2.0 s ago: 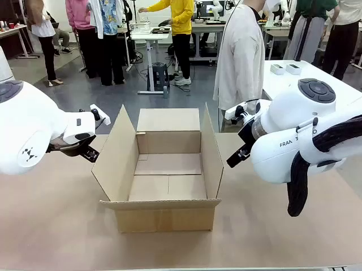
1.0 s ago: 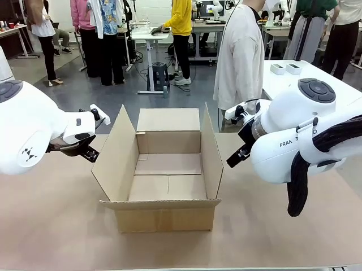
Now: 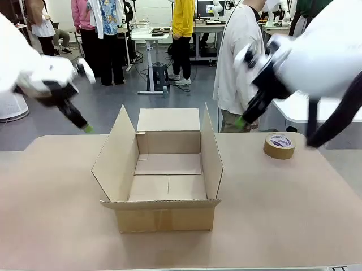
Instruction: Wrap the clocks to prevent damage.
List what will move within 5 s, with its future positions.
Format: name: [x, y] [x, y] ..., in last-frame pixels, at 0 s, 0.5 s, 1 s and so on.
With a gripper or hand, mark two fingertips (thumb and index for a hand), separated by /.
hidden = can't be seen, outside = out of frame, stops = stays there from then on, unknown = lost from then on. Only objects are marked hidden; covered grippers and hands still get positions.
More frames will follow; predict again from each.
small white digital clock: hidden [277, 69] [277, 69] [277, 69] [281, 71] [290, 79] [295, 83] stops
small white digital clock: hidden hidden hidden [294, 69] [298, 72] [309, 82] stops
clear bubble wrap: hidden [303, 86] [303, 86] [303, 86] [303, 86] [303, 86] [303, 86] [307, 86] [310, 82] [301, 84] [298, 85]
hand on the left: [254, 128]/[248, 130] [251, 120]/[245, 122] [271, 97]/[269, 99] [291, 75]/[293, 76] [302, 71]/[306, 73] [315, 80]/[319, 83] [322, 86]/[325, 88] [343, 98]/[342, 100] [348, 86]/[349, 90] [324, 91]/[326, 94] [296, 100]/[294, 104]
hand on the right: outside outside outside [274, 72]/[281, 67] [274, 72]/[284, 67] outside outside outside [310, 67]/[317, 63] [290, 71]/[293, 68] [270, 75]/[273, 72]
robot's left gripper: [91, 136]/[79, 121] [78, 90]/[75, 78] [69, 80]/[69, 67] [64, 82]/[71, 72] [6, 57]/[32, 52] outside/[1, 49] outside outside outside outside outside
robot's right gripper: [247, 112]/[235, 129] [275, 75]/[272, 93] [281, 74]/[281, 93] [280, 76]/[282, 95] [310, 40]/[327, 58] [335, 44]/[353, 57] [336, 54]/[352, 64] [332, 61]/[341, 67] [331, 68]/[333, 69] [330, 71]/[331, 71] [330, 75]/[330, 75]

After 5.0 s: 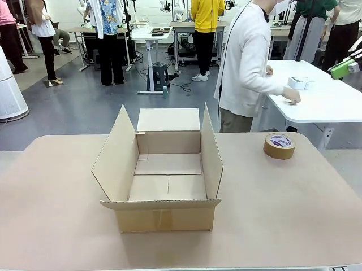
hand on the left: [296, 100]/[294, 104] [309, 78]/[311, 82] [313, 76]/[317, 78] [305, 78]/[311, 79] [297, 86]/[302, 93] [303, 73]/[307, 78] [301, 74]/[307, 77] [299, 75]/[304, 78] [302, 77]/[306, 80] [305, 77]/[310, 81] [307, 78]/[312, 81]
hand on the right: [270, 75]/[273, 72] [279, 66]/[283, 62] outside [281, 73]/[286, 72] [284, 77]/[289, 75] outside [284, 72]/[290, 70] [295, 71]/[304, 70] [295, 75]/[305, 74] stops
robot's left gripper: outside [29, 64]/[29, 64] [67, 83]/[67, 83] [90, 92]/[89, 92] [90, 93]/[90, 93] [94, 101]/[94, 100] [112, 119]/[111, 118] [118, 119]/[118, 119] [120, 127]/[120, 127] [120, 134]/[120, 134] [119, 136]/[119, 136]
robot's right gripper: [330, 75]/[330, 75] [330, 75]/[330, 75] [263, 87]/[263, 87] [229, 103]/[229, 103] [229, 102]/[229, 102] [207, 121]/[206, 121] [212, 134]/[212, 134] [211, 135]/[211, 135] [207, 134]/[207, 135] [198, 138]/[198, 138] [187, 133]/[186, 133]

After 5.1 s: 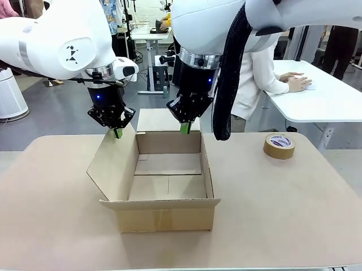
small white digital clock: hidden hidden hidden hidden hidden hidden hidden hidden [179, 80] [178, 78] [170, 111]
small white digital clock: [309, 85] [309, 85] [309, 85] [309, 85] hidden hidden [256, 95] hidden [179, 77] [178, 74] [170, 112]
clear bubble wrap: [303, 84] [303, 84] [303, 84] [303, 84] hidden hidden [251, 94] hidden [179, 79] [178, 77] [170, 114]
hand on the left: [307, 78]/[312, 81] [307, 78]/[312, 81] [307, 78]/[312, 81] [310, 80]/[314, 86] outside outside [232, 90]/[236, 97] [191, 84]/[199, 92] [163, 83]/[183, 92] [157, 82]/[180, 90] [154, 107]/[155, 120]
hand on the right: [295, 76]/[304, 74] [295, 76]/[304, 74] [295, 76]/[304, 74] [294, 76]/[302, 72] outside outside [260, 82]/[263, 90] outside outside [200, 71]/[186, 88] [187, 97]/[192, 114]
robot's left gripper: [119, 136]/[119, 136] [119, 135]/[119, 135] [117, 138]/[117, 138] [102, 151]/[102, 151] [94, 157]/[94, 157] [93, 158]/[93, 158] [93, 158]/[93, 158] stops
robot's right gripper: [185, 132]/[185, 132] [191, 141]/[190, 141] [201, 147]/[201, 147] [240, 142]/[240, 142] [246, 164]/[245, 164] [240, 136]/[240, 136] [213, 130]/[213, 130] [199, 138]/[199, 138] [201, 143]/[201, 143] [235, 154]/[235, 154] [237, 161]/[237, 161]

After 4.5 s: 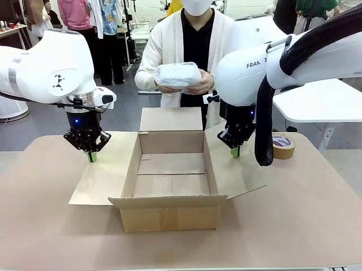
small white digital clock: [178, 78] [170, 111] [167, 141] [169, 159] [170, 164] stops
small white digital clock: [178, 74] [170, 112] [167, 150] [170, 175] [170, 181] stops
clear bubble wrap: [178, 77] [170, 114] [167, 150] [170, 173] [170, 177] stops
hand on the left: [157, 82]/[180, 90] [154, 107]/[155, 120] [153, 137]/[140, 152] [156, 163]/[141, 176] [153, 157]/[139, 169] [129, 103]/[127, 106] outside outside outside outside outside
hand on the right: [200, 71]/[186, 88] [187, 97]/[192, 114] [180, 129]/[196, 145] [181, 156]/[197, 172] [186, 153]/[200, 166] [212, 101]/[214, 105] outside outside outside outside outside
robot's left gripper: [93, 160]/[93, 160] [94, 161]/[94, 161] [96, 168]/[96, 168] [96, 168]/[96, 168] [96, 168]/[96, 168] [96, 168]/[96, 168] [96, 168]/[96, 168] [96, 168]/[96, 168] [96, 155]/[96, 155] [71, 115]/[71, 115] [48, 119]/[48, 119]
robot's right gripper: [235, 154]/[235, 154] [237, 161]/[237, 161] [237, 173]/[237, 173] [236, 173]/[236, 173] [236, 173]/[236, 173] [236, 173]/[236, 173] [236, 173]/[236, 173] [236, 173]/[236, 173] [238, 165]/[238, 165] [266, 127]/[266, 127] [295, 135]/[294, 135]

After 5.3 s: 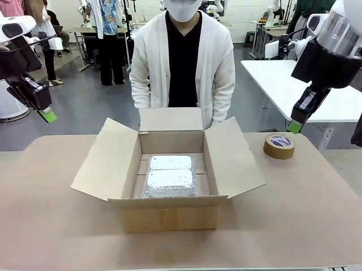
hand on the left: outside [148, 119]/[148, 125] [158, 111]/[156, 115] [166, 129]/[164, 134] [145, 172]/[129, 181] [148, 161]/[134, 174] [148, 142]/[139, 156] [136, 111]/[131, 118] outside outside outside
hand on the right: outside [196, 122]/[197, 129] [184, 112]/[187, 117] [176, 128]/[183, 137] [175, 130]/[181, 138] [174, 126]/[181, 138] [173, 135]/[186, 149] [174, 157]/[193, 176] [176, 159]/[193, 175] stops
robot's left gripper: [51, 120]/[51, 120] [52, 120]/[52, 120] [52, 120]/[52, 120] [52, 120]/[52, 120] [52, 120]/[52, 120] [52, 120]/[52, 120] [52, 120]/[52, 120] [52, 120]/[52, 120] [52, 120]/[52, 120] [46, 146]/[46, 146] [47, 168]/[47, 168]

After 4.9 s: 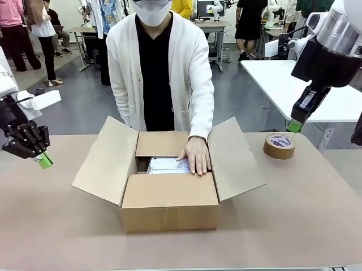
cardboard box: [170, 175] [170, 175] [170, 175] [170, 175] [170, 175] [174, 173] [182, 176] stops
hand on the right: [177, 160]/[193, 174] [176, 159]/[192, 175] [178, 159]/[193, 175] [178, 160]/[193, 176] [178, 159]/[193, 176] [179, 160]/[193, 176] [182, 162]/[193, 175] [184, 163]/[193, 175] [183, 158]/[191, 169] [186, 143]/[191, 152] [191, 130]/[193, 135]
robot's left gripper: [48, 168]/[48, 167] [46, 168]/[47, 168] [68, 171]/[69, 171] [88, 177]/[88, 177] [102, 168]/[102, 168] [116, 170]/[116, 170] [134, 160]/[134, 160] [138, 161]/[138, 161] stops

